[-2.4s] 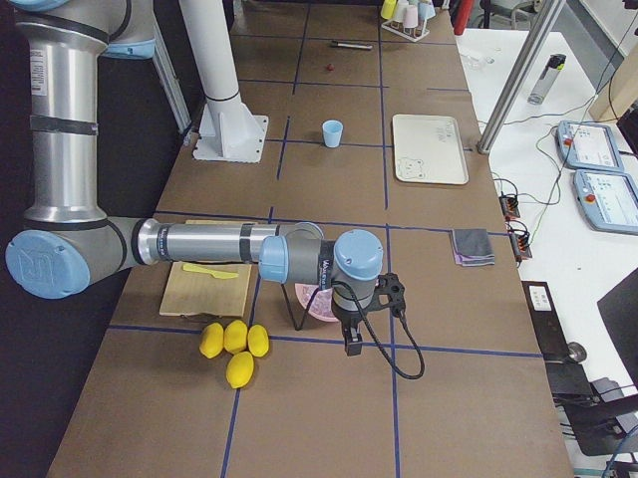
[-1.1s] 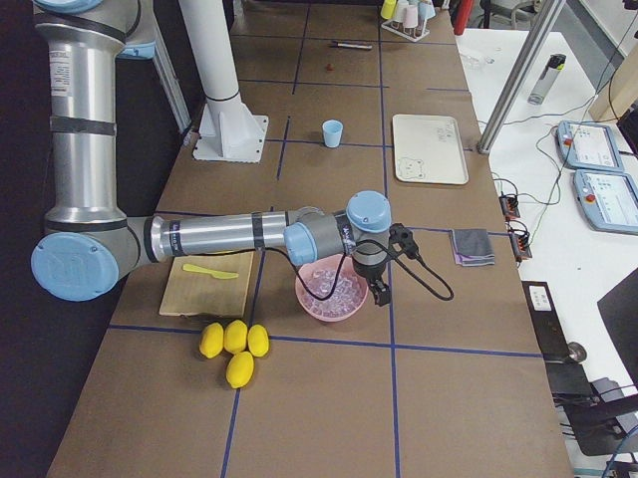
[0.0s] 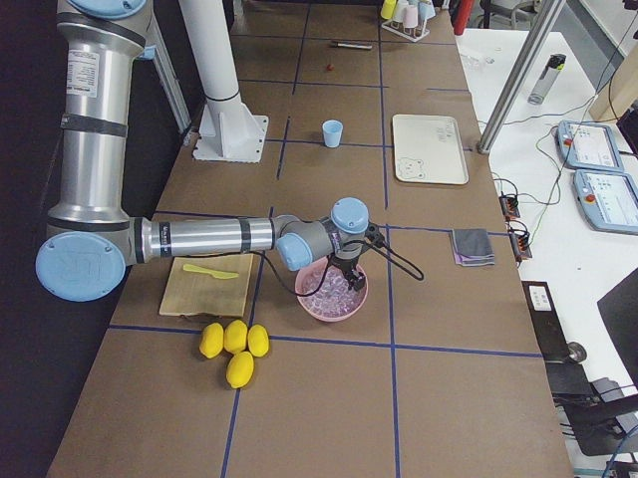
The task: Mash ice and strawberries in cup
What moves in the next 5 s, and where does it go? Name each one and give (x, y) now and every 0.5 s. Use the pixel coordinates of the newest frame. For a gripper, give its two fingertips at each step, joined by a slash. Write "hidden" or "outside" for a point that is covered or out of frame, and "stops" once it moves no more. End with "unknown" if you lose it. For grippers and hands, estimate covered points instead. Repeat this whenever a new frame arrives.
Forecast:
clear ice cube: (353, 283) (353, 281) (353, 280) (364, 264) (380, 232) (365, 188) (350, 144) (342, 127) (337, 125) (333, 122) hidden
robot's right gripper: (332, 265)/(351, 287) (331, 272)/(345, 287) (337, 274)/(341, 279) (355, 262)/(358, 269) (377, 225)/(378, 232) (370, 167)/(371, 173) (350, 133)/(350, 138) (339, 117)/(339, 121) (337, 115)/(337, 119) (333, 121)/(333, 125) (330, 118)/(330, 127)

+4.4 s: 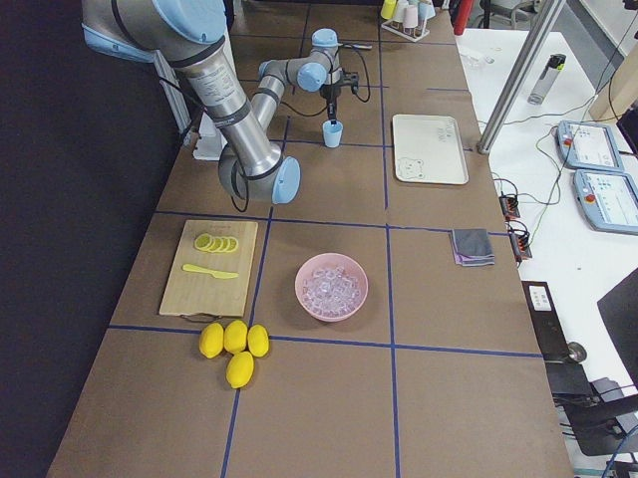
robot's right gripper: (334, 121)/(334, 124) (330, 120)/(330, 127) (332, 110)/(333, 125) (350, 116)/(353, 134) (357, 155)/(365, 176) (363, 178)/(371, 201) (355, 208)/(363, 233) (348, 236)/(355, 263) (339, 255)/(345, 283) (339, 272)/(344, 298) (333, 281)/(337, 304)

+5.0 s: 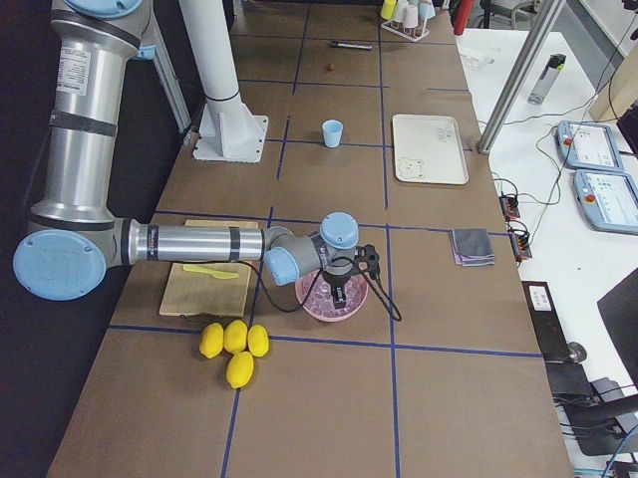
clear ice cube: (340, 303) (341, 300) (344, 293) (357, 251) (369, 208) (364, 170) (351, 144) (344, 130) (338, 116) hidden hidden
robot's right gripper: (333, 281)/(338, 304) (334, 285)/(337, 301) (339, 285)/(340, 292) (354, 248)/(355, 255) (368, 205)/(370, 211) (362, 163)/(363, 168) (343, 134)/(343, 139) (333, 117)/(333, 121) (336, 111)/(336, 115) (337, 112)/(336, 116) (336, 108)/(333, 121)

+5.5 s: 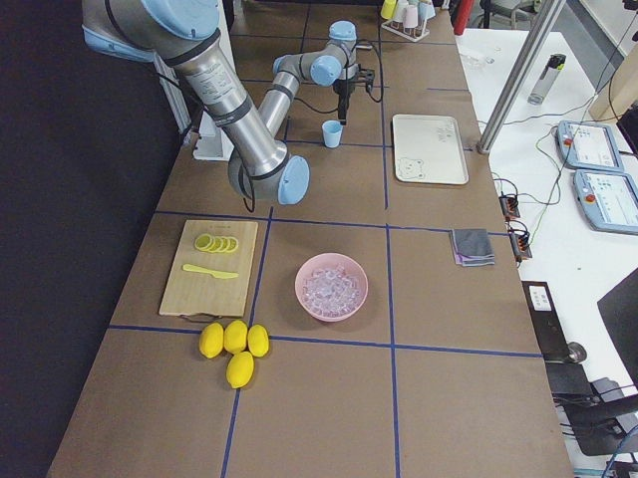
clear ice cube: (334, 295) (334, 295) (334, 295) (334, 295) (334, 295) (334, 295) (334, 295) (334, 295) (334, 293) (333, 292) (336, 278)
robot's right gripper: (346, 109)/(344, 125) (376, 130)/(378, 149) (383, 196)/(393, 220) (352, 238)/(362, 267) (340, 252)/(350, 280) (336, 264)/(346, 290) (328, 270)/(338, 296) (322, 274)/(332, 298) (320, 279)/(329, 299) (322, 286)/(326, 295) (327, 280)/(329, 286)

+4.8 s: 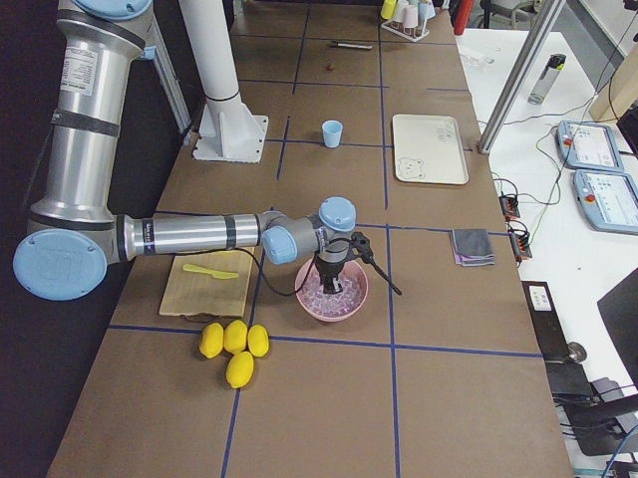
clear ice cube: (333, 291) (344, 251) (355, 211) (355, 176) (346, 145) (337, 116) (333, 120) hidden hidden hidden hidden
robot's left gripper: outside/(348, 6) outside/(348, 6) outside/(348, 6) outside/(348, 6) outside/(348, 7) (350, 0)/(347, 7) (350, 2)/(347, 9) (349, 2)/(347, 10) (351, 2)/(348, 10) (356, 1)/(352, 9) outside/(363, 4)
robot's right gripper: (324, 285)/(327, 291) (343, 255)/(345, 261) (360, 207)/(361, 213) (353, 161)/(354, 166) (347, 123)/(347, 127) (338, 114)/(337, 118) (334, 117)/(333, 121) (333, 115)/(330, 126) (340, 111)/(337, 126) (370, 121)/(370, 139) (393, 174)/(401, 195)

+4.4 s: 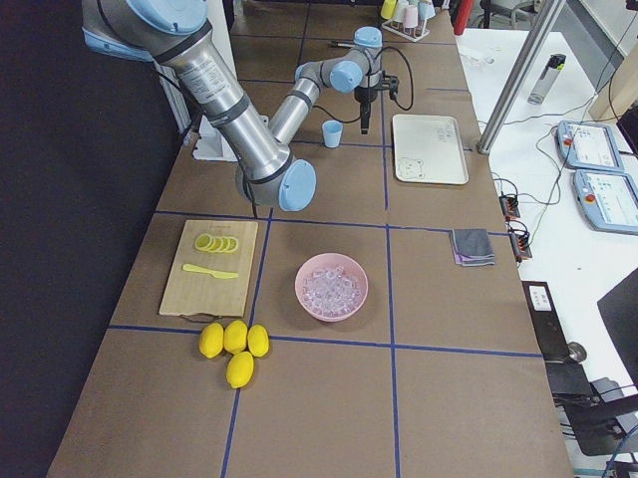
robot's left gripper: (355, 1)/(351, 9) outside/(361, 5) outside/(371, 5) (377, 1)/(372, 10) (364, 18)/(361, 26) (348, 39)/(346, 47) (339, 53)/(336, 63) (335, 58)/(332, 68) (331, 62)/(328, 71) stops
robot's right gripper: (365, 117)/(365, 134) (392, 164)/(398, 184) (388, 244)/(402, 271) (345, 314)/(355, 349) (337, 318)/(345, 355) (336, 319)/(344, 356) (334, 321)/(341, 358) stops

